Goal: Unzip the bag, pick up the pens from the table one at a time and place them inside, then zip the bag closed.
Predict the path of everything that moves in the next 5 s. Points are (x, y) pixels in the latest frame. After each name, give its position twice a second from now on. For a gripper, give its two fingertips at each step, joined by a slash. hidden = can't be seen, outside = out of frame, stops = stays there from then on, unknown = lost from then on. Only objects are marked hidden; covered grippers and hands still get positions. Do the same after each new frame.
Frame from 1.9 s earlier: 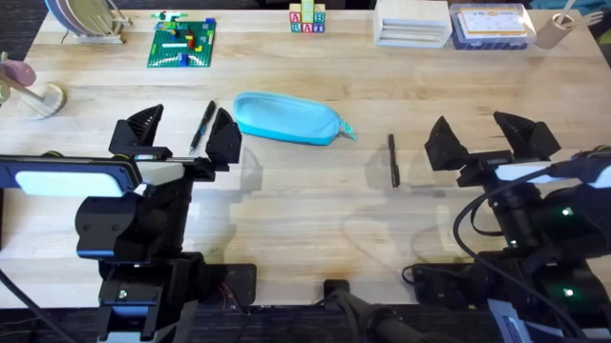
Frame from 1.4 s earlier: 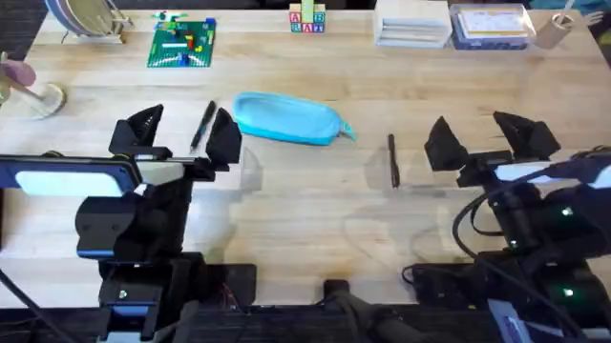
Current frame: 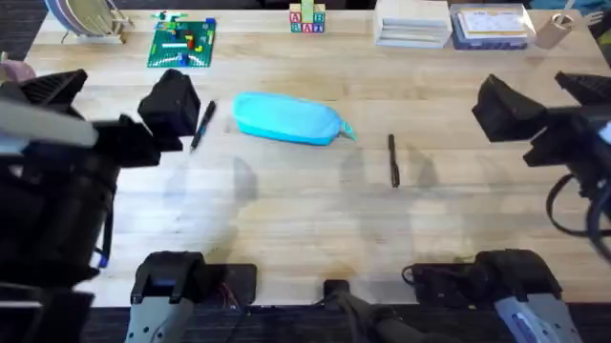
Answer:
robot's left gripper: (85, 73)/(165, 68) (114, 59)/(184, 58) (139, 54)/(200, 54) (141, 59)/(201, 59) (142, 59)/(202, 61) (153, 50)/(207, 69) (164, 49)/(211, 70) (192, 38)/(230, 72) (203, 35)/(231, 74) (223, 65)/(239, 101) (232, 78)/(245, 110)
robot's right gripper: (496, 73)/(563, 72) (469, 75)/(528, 76) (453, 77)/(507, 78) (450, 79)/(503, 81) stops

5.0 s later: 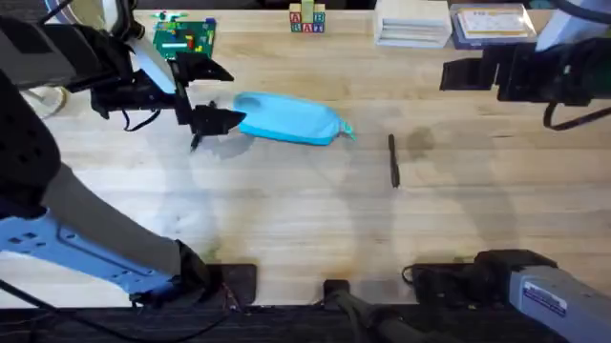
robot's left gripper: (232, 78)/(245, 110) (240, 79)/(252, 110) (242, 84)/(253, 113) (241, 84)/(252, 114) (247, 98)/(247, 99) stops
robot's right gripper: (450, 79)/(503, 81) (450, 79)/(503, 81) (450, 79)/(503, 81) (450, 79)/(503, 81) (450, 79)/(503, 81) (450, 79)/(503, 81) (426, 93)/(471, 70) (399, 117)/(424, 86) (385, 124)/(403, 96) (372, 128)/(385, 99) (355, 128)/(365, 96)

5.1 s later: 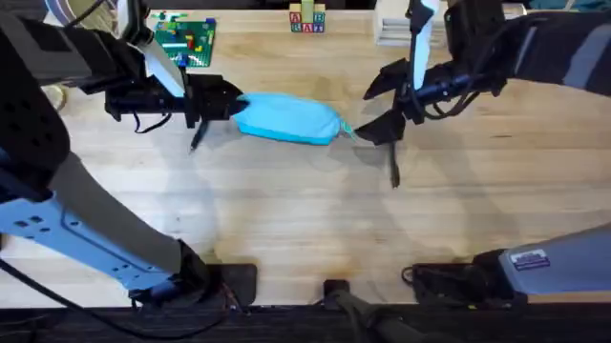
robot's right gripper: (354, 129)/(364, 97) (351, 134)/(359, 105) (344, 142)/(349, 111) (340, 149)/(344, 118) (340, 148)/(344, 119) (337, 149)/(341, 121) (337, 143)/(339, 125) (338, 132)/(338, 132) (338, 129)/(338, 129) (342, 113)/(342, 112) (340, 112)/(340, 112)

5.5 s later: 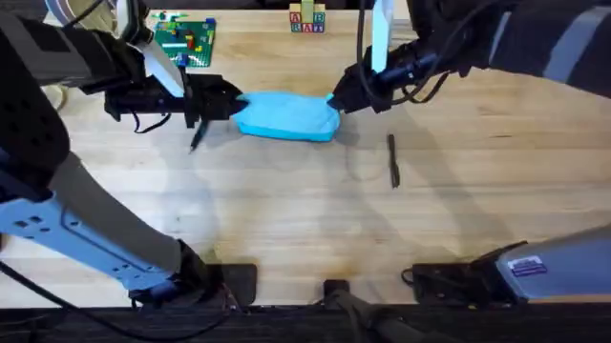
robot's right gripper: (327, 100)/(327, 100) (309, 99)/(309, 99) (288, 101)/(288, 101) (268, 97)/(268, 97) (248, 100)/(248, 100) (238, 97)/(238, 97) (236, 98)/(236, 98) (235, 101)/(235, 101) (236, 104)/(236, 104) (239, 108)/(239, 108) (244, 108)/(244, 108)

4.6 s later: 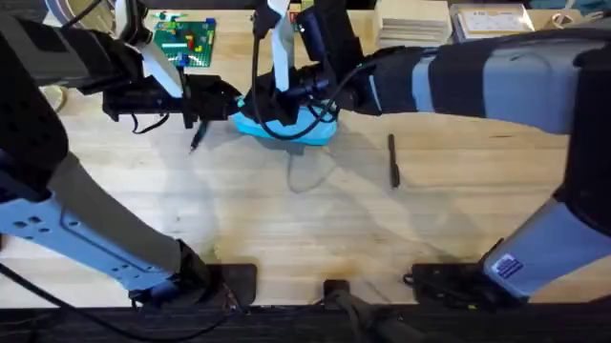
robot's left gripper: (245, 98)/(245, 99) (245, 98)/(245, 99) (246, 98)/(246, 98) (246, 98)/(246, 98) (244, 92)/(248, 104) (238, 88)/(249, 116) (226, 68)/(233, 99) (214, 63)/(223, 89) (201, 59)/(218, 61) (181, 69)/(211, 67) (122, 21)/(181, 32)
robot's right gripper: (238, 107)/(238, 107) (245, 109)/(245, 109) (236, 135)/(250, 100) (236, 123)/(254, 83) (263, 120)/(287, 78) (271, 114)/(297, 69) (285, 93)/(315, 48) (294, 89)/(326, 46) (305, 85)/(337, 45) (312, 89)/(336, 52) (327, 72)/(327, 72)

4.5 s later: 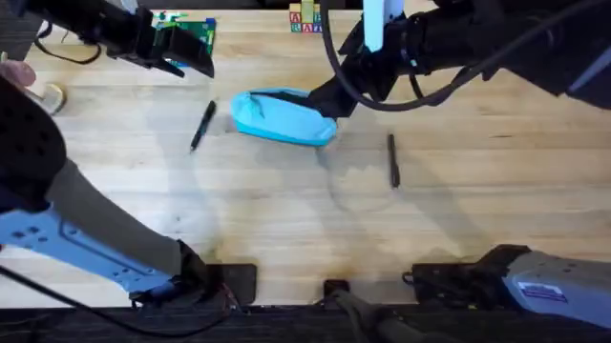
robot's left gripper: (184, 71)/(212, 68) (123, 21)/(182, 31) (140, 92)/(198, 99) (154, 94)/(210, 99) stops
robot's right gripper: (311, 90)/(337, 50) (327, 72)/(327, 72) (337, 88)/(337, 88) (330, 98)/(330, 98) (320, 104)/(320, 104) (314, 114)/(314, 114) (310, 135)/(316, 96) (309, 128)/(317, 87) (312, 102)/(332, 55) (343, 98)/(382, 63) (393, 119)/(445, 96)

